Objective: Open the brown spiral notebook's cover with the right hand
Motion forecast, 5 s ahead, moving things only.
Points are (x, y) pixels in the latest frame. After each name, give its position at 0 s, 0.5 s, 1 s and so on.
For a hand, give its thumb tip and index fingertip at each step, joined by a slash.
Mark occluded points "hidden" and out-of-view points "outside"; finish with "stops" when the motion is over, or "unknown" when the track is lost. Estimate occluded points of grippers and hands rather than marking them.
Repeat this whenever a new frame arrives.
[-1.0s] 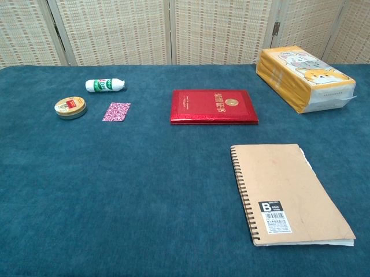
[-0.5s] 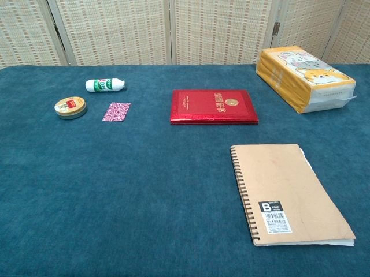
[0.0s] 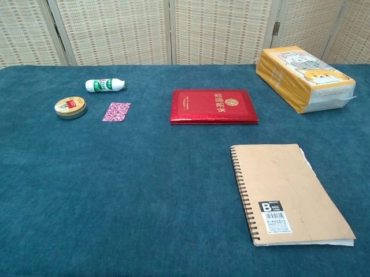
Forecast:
brown spiral notebook: (286, 194) (286, 194) (286, 194) (286, 194) (287, 193) (288, 190) (281, 184) (272, 187) (246, 196) stops
right robot hand: outside (356, 200)/(329, 137) (341, 202)/(314, 140) (331, 197)/(306, 137) (323, 196)/(299, 134) (313, 186)/(285, 124) (272, 166)/(240, 104) (230, 168)/(201, 107) (199, 168)/(174, 112) (203, 168)/(178, 110) outside

